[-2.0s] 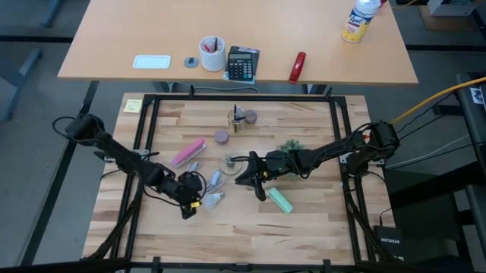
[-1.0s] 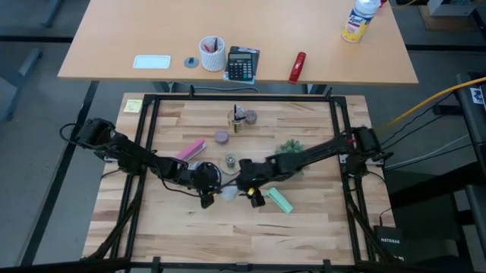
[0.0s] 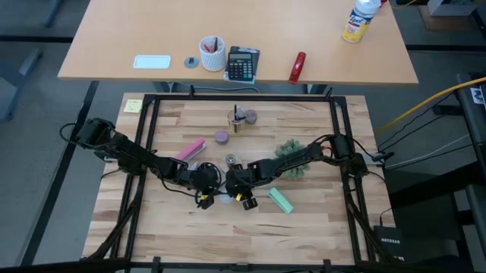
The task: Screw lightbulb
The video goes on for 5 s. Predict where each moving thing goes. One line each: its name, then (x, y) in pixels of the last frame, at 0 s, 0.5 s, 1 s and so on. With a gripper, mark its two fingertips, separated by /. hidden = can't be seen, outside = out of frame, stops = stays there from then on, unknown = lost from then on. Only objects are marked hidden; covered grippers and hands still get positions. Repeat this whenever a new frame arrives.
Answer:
white lightbulb: (228, 195) (223, 189) (223, 175) (225, 155) (228, 136) (226, 146) (228, 152) stops
robot's left gripper: (221, 187)/(222, 192) (214, 181)/(215, 187) (204, 172)/(205, 177) (203, 172)/(204, 177) (204, 164)/(206, 169) (207, 150)/(210, 155) (220, 154)/(222, 159) (223, 149)/(226, 154) (225, 136)/(228, 141) (224, 140)/(227, 144) (228, 145)/(231, 150)
robot's right gripper: (235, 196)/(233, 189) (232, 193)/(230, 186) (223, 187)/(223, 179) (211, 161)/(212, 152) (223, 143)/(225, 138) (221, 155)/(223, 150) (223, 158)/(226, 153) (229, 156)/(231, 151) (227, 158)/(230, 153) stops

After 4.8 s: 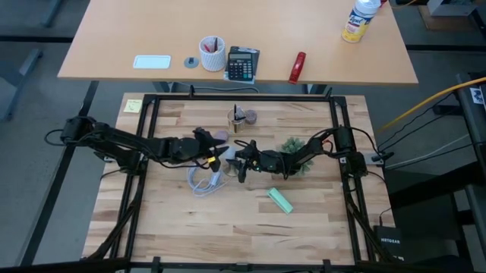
white lightbulb: (229, 153) (231, 155) (231, 157) (230, 158) (230, 159) (230, 162) stops
lamp socket with round base: (232, 167) (232, 167) (232, 168) (231, 169) (231, 171) (231, 175) (231, 180) (232, 181) (232, 182) (232, 181) (233, 174)
robot's left gripper: (225, 143)/(228, 147) (230, 147)/(233, 152) (230, 151)/(232, 156) (230, 151)/(232, 156) (230, 151)/(232, 156) (230, 152)/(232, 157) (230, 158)/(232, 163) stops
robot's right gripper: (226, 159)/(229, 154) (227, 160)/(229, 154) (226, 161)/(229, 154) (225, 165)/(229, 154) (224, 171)/(227, 160) (225, 173)/(227, 162) (225, 175)/(226, 164) (227, 181)/(227, 169) (230, 185)/(229, 174) (229, 180)/(231, 168) (229, 171)/(233, 159)

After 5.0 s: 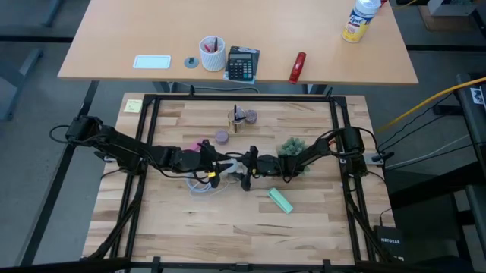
robot's right gripper: (229, 171)/(233, 159) (227, 174)/(230, 162) (234, 175)/(236, 162) (242, 170)/(243, 161) (238, 155)/(238, 154) (234, 152)/(234, 151) (232, 156)/(232, 155) (236, 152)/(236, 152) (235, 158)/(235, 158) stops

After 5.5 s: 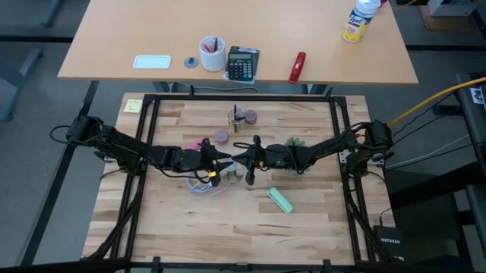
robot's left gripper: (231, 158)/(233, 163) (231, 158)/(233, 163) (231, 158)/(233, 163) (232, 157)/(234, 163) (232, 156)/(234, 162) (223, 152)/(225, 158) (223, 173)/(223, 174) (225, 169)/(225, 169) (225, 167)/(225, 167) (224, 165)/(224, 165) (224, 158)/(224, 158)

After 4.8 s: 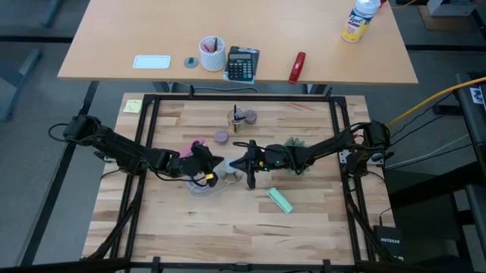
robot's left gripper: (223, 159)/(223, 159) (223, 155)/(223, 155) (222, 168)/(222, 168) (226, 174)/(226, 175) (226, 169)/(226, 169) (226, 168)/(226, 168) (229, 167)/(229, 167) stops
robot's right gripper: (230, 166)/(230, 166) (230, 165)/(230, 165) (230, 164)/(230, 163) (230, 163)/(230, 163) (230, 164)/(230, 164) (230, 165)/(230, 165) (230, 164)/(230, 164) (230, 164)/(230, 163) stops

